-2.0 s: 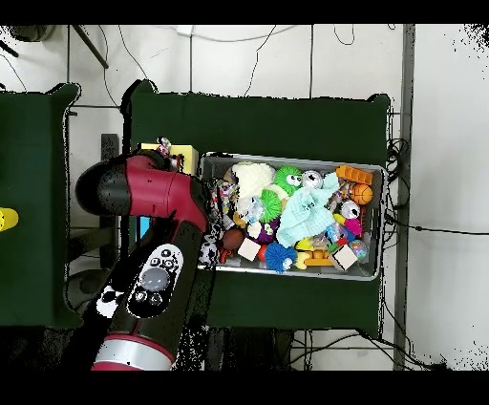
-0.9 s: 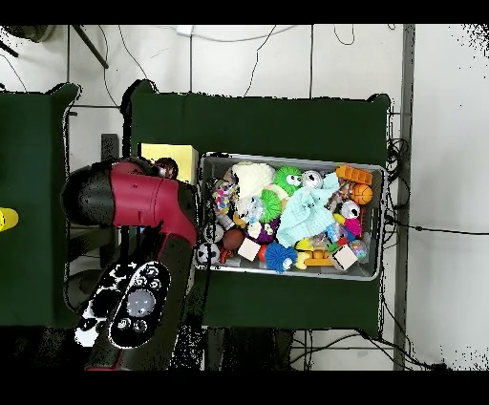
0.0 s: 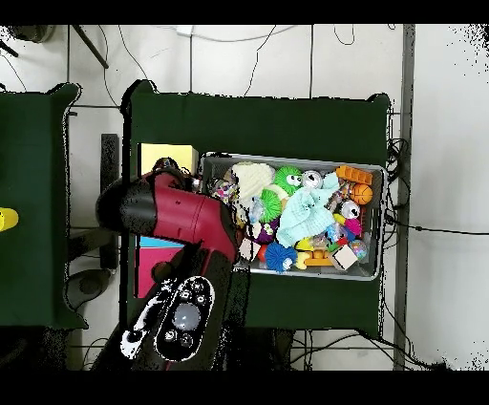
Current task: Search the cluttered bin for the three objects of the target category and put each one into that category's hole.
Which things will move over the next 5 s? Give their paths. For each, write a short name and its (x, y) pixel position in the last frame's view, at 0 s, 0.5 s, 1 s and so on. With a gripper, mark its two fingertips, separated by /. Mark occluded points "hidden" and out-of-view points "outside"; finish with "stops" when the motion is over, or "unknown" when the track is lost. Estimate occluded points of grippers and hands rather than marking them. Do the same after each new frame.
clear bag of colorful beads: (223, 196) (223, 196) (223, 196) (223, 196) (223, 196) (222, 195) (221, 192) (220, 192) (219, 191) (219, 188) (220, 187)
gripper: (185, 169)/(201, 172) (189, 176)/(205, 181) (215, 196)/(231, 201) (232, 208)/(247, 212) (225, 215)/(239, 219) (223, 207)/(237, 210) (221, 205)/(234, 208) (217, 204)/(231, 206) (212, 200)/(226, 203) (211, 192)/(225, 194) (211, 190)/(225, 193)

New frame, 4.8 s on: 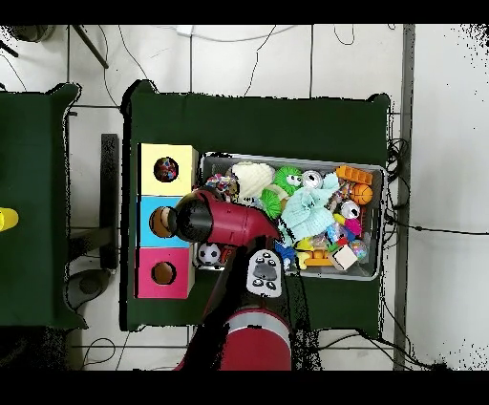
clear bag of colorful beads: (219, 187) (221, 186) (221, 183) (220, 177) (209, 179) (207, 178) (210, 176) (222, 173) (227, 165) (220, 156) (200, 153)
gripper: (211, 190)/(225, 193) (211, 190)/(225, 193) (218, 190)/(218, 190) (218, 184)/(218, 184) (204, 186)/(204, 186) (201, 188)/(201, 188) (202, 183)/(202, 183) (215, 182)/(215, 182) (223, 174)/(223, 174) (213, 165)/(213, 165) (192, 163)/(192, 163)

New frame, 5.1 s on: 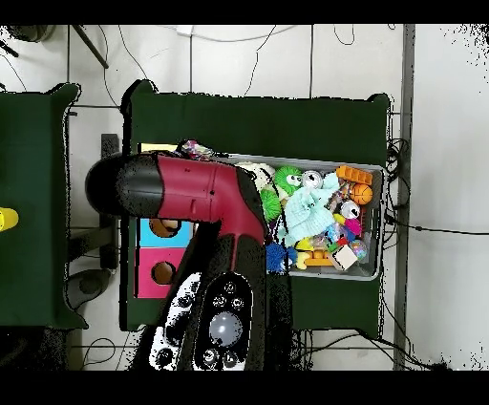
clear bag of colorful beads: (196, 153) (186, 156) (179, 161) (166, 155) (159, 147) (158, 145) (161, 144) (173, 142) (182, 145) (188, 152) (191, 160)
gripper: (187, 163)/(187, 163) (178, 167)/(178, 167) (174, 172)/(174, 172) (161, 166)/(161, 166) (152, 156)/(152, 156) (152, 154)/(152, 154) (155, 153)/(155, 153) (166, 150)/(166, 150) (175, 151)/(175, 151) (182, 158)/(182, 158) (186, 165)/(186, 165)

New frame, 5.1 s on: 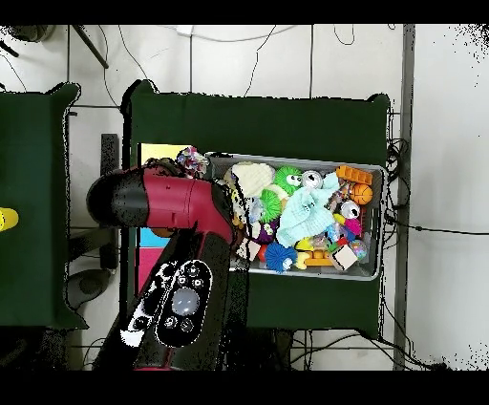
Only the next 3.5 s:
clear bag of colorful beads: (192, 161) (180, 165) (170, 167) (176, 155) (174, 155) (173, 158) (167, 165) (166, 166)
gripper: (186, 168)/(186, 168) (174, 172)/(174, 172) (166, 174)/(166, 174) (176, 164)/(176, 164) (177, 162)/(177, 162) (172, 167)/(172, 167) (171, 173)/(171, 173) (170, 173)/(170, 173)

